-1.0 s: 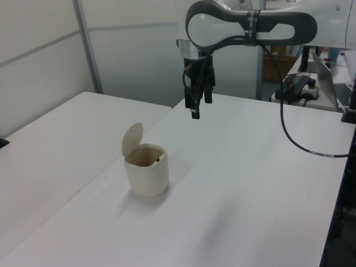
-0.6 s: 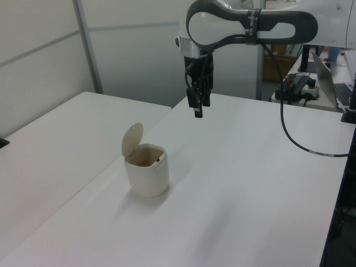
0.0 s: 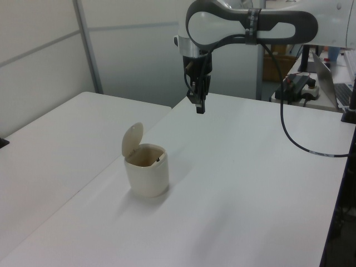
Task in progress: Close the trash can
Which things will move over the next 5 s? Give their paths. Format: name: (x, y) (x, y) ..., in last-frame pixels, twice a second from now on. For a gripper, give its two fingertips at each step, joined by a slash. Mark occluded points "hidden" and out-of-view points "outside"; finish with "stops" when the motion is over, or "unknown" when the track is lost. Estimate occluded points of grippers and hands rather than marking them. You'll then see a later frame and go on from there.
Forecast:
gripper: (202, 112)/(201, 113) (160, 89)/(160, 90) (131, 105)/(131, 105) (130, 127)/(130, 127) (143, 142)/(143, 142) (149, 156)/(149, 156) (156, 149)/(156, 149) (186, 124)/(185, 125) (205, 109)/(199, 115) (209, 104)/(196, 117) (209, 103)/(195, 117)

